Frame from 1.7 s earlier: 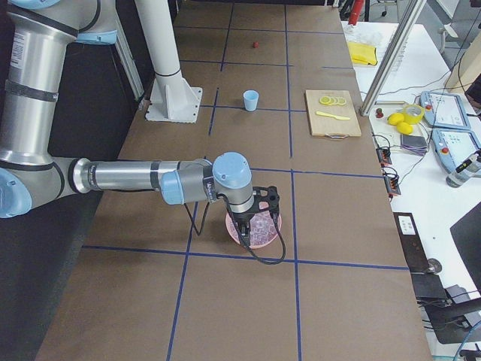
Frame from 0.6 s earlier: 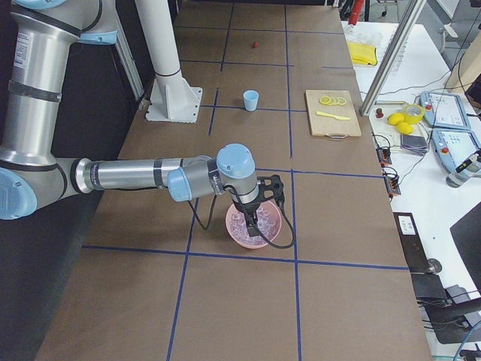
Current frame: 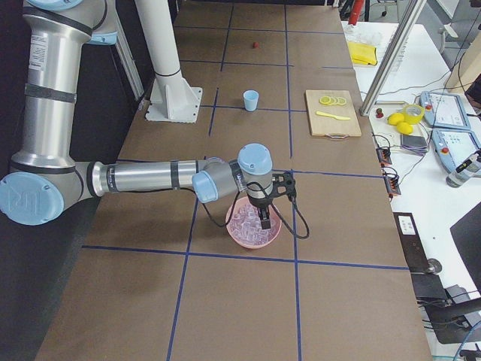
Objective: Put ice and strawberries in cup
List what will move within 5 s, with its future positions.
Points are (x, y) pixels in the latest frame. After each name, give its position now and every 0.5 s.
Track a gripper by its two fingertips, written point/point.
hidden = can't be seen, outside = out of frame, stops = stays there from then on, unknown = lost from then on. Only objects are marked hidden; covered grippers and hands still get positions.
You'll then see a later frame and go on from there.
clear ice cube: (256, 232) (256, 232) (256, 232) (256, 232) (256, 232) (256, 232) (256, 232) (256, 229) (258, 224) (260, 208) (261, 170)
robot's right gripper: (262, 201)/(266, 225) (265, 203)/(269, 225) (264, 204)/(267, 226) (264, 207)/(266, 227) (264, 210)/(265, 230) (260, 211)/(262, 230) (257, 216)/(258, 234) (257, 221)/(258, 231) (259, 219)/(259, 225) (263, 206)/(263, 212) (272, 171)/(273, 176)

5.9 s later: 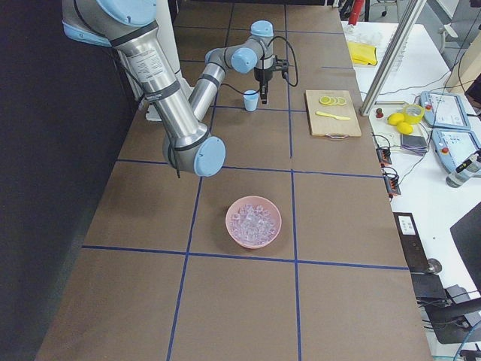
clear ice cube: (264, 102) (258, 98) (253, 93) (250, 91) hidden hidden hidden hidden hidden hidden hidden
robot's right gripper: (265, 100)/(264, 104) (255, 83)/(255, 86) (250, 88)/(250, 91) (250, 86)/(249, 92) (253, 83)/(251, 93) (261, 92)/(262, 103) (267, 121)/(272, 136) (263, 160)/(271, 177) (254, 187)/(266, 205) (253, 199)/(266, 217) (250, 200)/(263, 219)

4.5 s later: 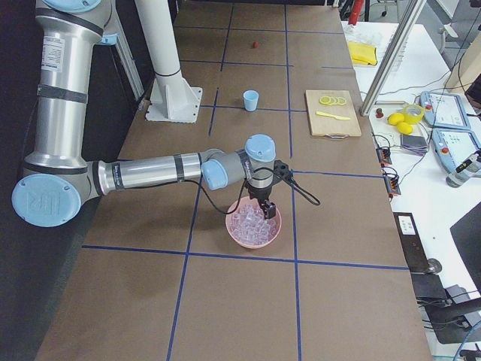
clear ice cube: (256, 221) (256, 221) (256, 221) (256, 221) (255, 220) (254, 219) (260, 213) (267, 199) (273, 162) (274, 131) (263, 114)
robot's right gripper: (253, 199)/(266, 217) (251, 200)/(263, 219) (248, 203)/(260, 221) (246, 206)/(258, 224) (245, 208)/(256, 224) (248, 213)/(252, 219) (251, 210)/(255, 216) (268, 197)/(270, 204) (283, 161)/(284, 167) (271, 118)/(271, 124) (254, 90)/(253, 94)

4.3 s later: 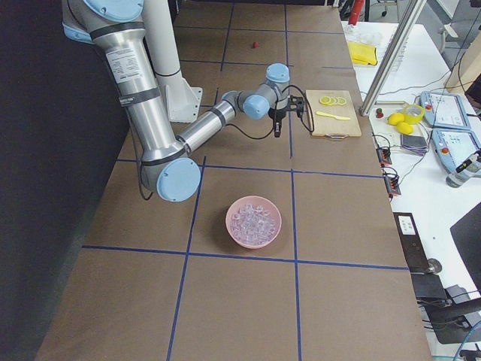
clear ice cube: (277, 136) (266, 119) (255, 102) (249, 92) hidden hidden hidden hidden hidden hidden hidden
robot's right gripper: (277, 131)/(277, 136) (259, 95)/(258, 99) (250, 89)/(249, 93) (250, 88)/(249, 94) (251, 84)/(249, 95) (259, 91)/(259, 103) (266, 116)/(271, 130) (261, 156)/(270, 174) (252, 191)/(261, 210) (244, 205)/(252, 224) (242, 210)/(249, 229)

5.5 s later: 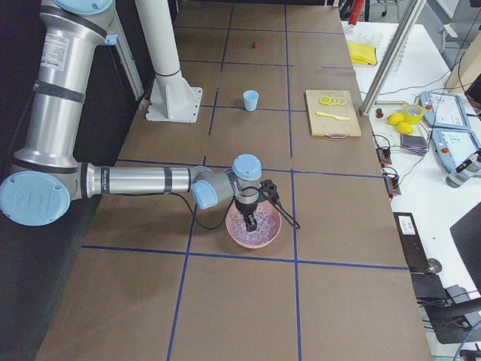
clear ice cube: (249, 227) (249, 227) (258, 208) (274, 175) (274, 137) (267, 105) hidden hidden hidden hidden hidden
robot's right gripper: (243, 213)/(249, 229) (244, 221)/(247, 228) (251, 215)/(253, 222) (273, 177)/(275, 184) (279, 129)/(280, 135) (265, 95)/(265, 99) (255, 84)/(254, 88) (253, 85)/(252, 89) (255, 79)/(252, 90) (268, 84)/(267, 96) (288, 107)/(291, 122)

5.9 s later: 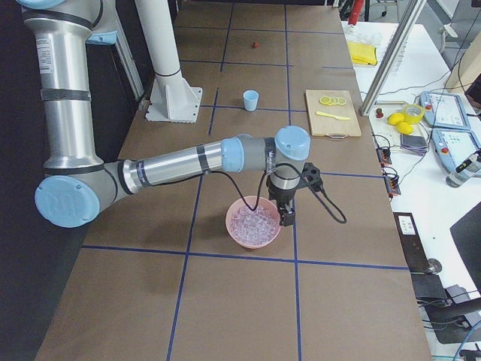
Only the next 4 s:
robot's left gripper: outside outside (269, 9)/(265, 16) (264, 26)/(261, 33) (259, 35)/(256, 42) (257, 37)/(255, 44) (256, 42)/(254, 49) (256, 43)/(254, 49) (256, 46)/(255, 48)
robot's right gripper: (272, 199)/(282, 222) (253, 223)/(260, 249) stops

